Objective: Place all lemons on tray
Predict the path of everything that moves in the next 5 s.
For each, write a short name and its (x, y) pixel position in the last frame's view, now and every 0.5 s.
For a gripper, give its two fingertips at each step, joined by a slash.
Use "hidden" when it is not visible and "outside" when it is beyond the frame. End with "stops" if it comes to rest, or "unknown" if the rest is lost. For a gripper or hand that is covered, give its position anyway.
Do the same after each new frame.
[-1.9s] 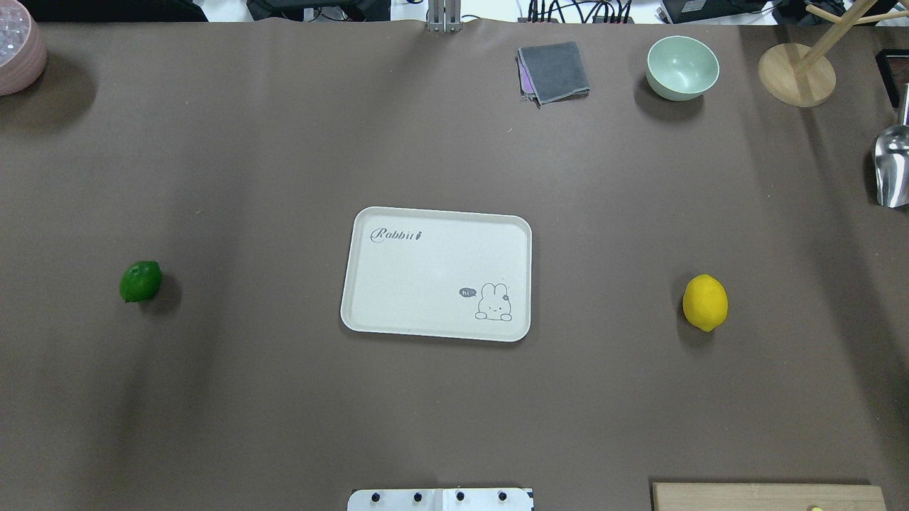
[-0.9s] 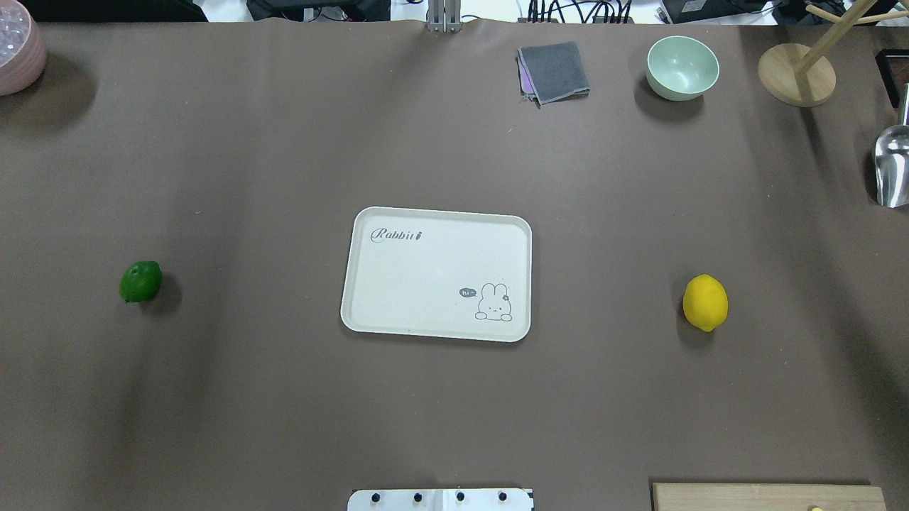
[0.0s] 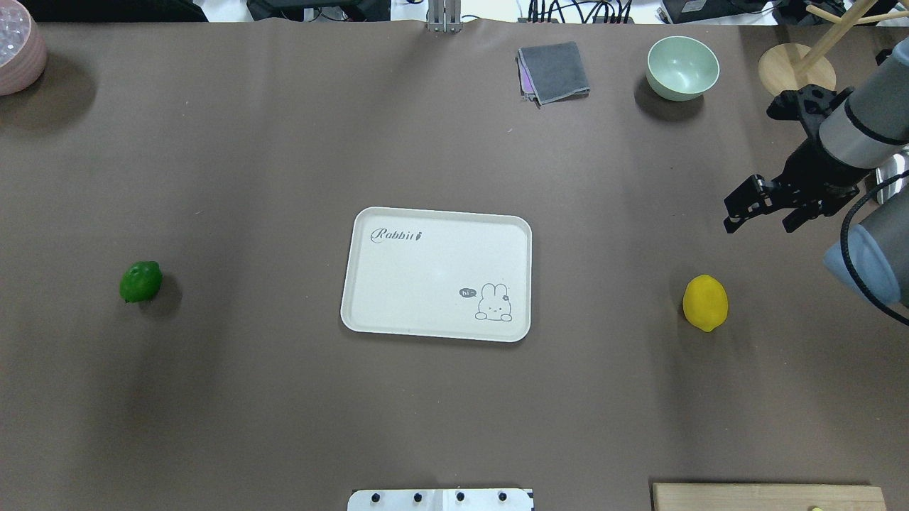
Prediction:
yellow lemon: (704, 302) (704, 302) (704, 302) (704, 302) (704, 302) (704, 303) (701, 303) (696, 296) (633, 275) (575, 270) (540, 265)
robot's left gripper: outside outside (20, 173)/(78, 175) (79, 209)/(133, 212) (100, 235)/(150, 236) (111, 248)/(160, 249) (119, 264)/(167, 265) (125, 278)/(173, 277) (127, 283)/(172, 282) (135, 287)/(163, 286) (145, 267)/(174, 265)
robot's right gripper: (729, 228)/(783, 227) (697, 265)/(750, 261) (692, 285)/(744, 279) (689, 291)/(739, 284) (680, 293)/(729, 285) (674, 310)/(717, 302) (680, 311)/(715, 306) (669, 301)/(704, 296) (606, 282)/(640, 274) (551, 281)/(581, 269) (507, 285)/(530, 266)

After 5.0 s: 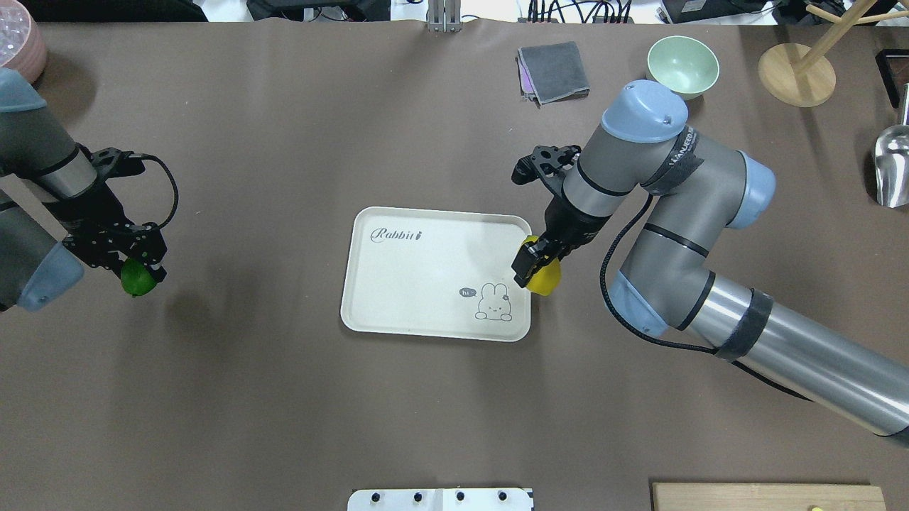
yellow lemon: (541, 265) (507, 267) (463, 273) (477, 301) (486, 316) stops
green lime: (138, 275) (200, 227) (255, 208) (325, 224) (376, 242) (396, 254) (397, 257) (399, 260) (403, 260) (402, 261) (396, 264)
robot's left gripper: (144, 268)/(173, 266) (196, 229)/(224, 229) (247, 212)/(276, 211) (325, 232)/(352, 232) (379, 244)/(406, 246) (386, 255)/(413, 257) (365, 254)/(410, 259) (335, 215)/(382, 217) (205, 129)/(255, 136) (6, 104)/(66, 124) outside
robot's right gripper: (508, 285)/(531, 266) (504, 283)/(524, 261) (507, 262)/(534, 233) (540, 229)/(568, 204) (595, 223)/(625, 203) (685, 272)/(715, 249) (754, 265)/(788, 245) (819, 271)/(860, 257) (874, 254)/outside outside outside

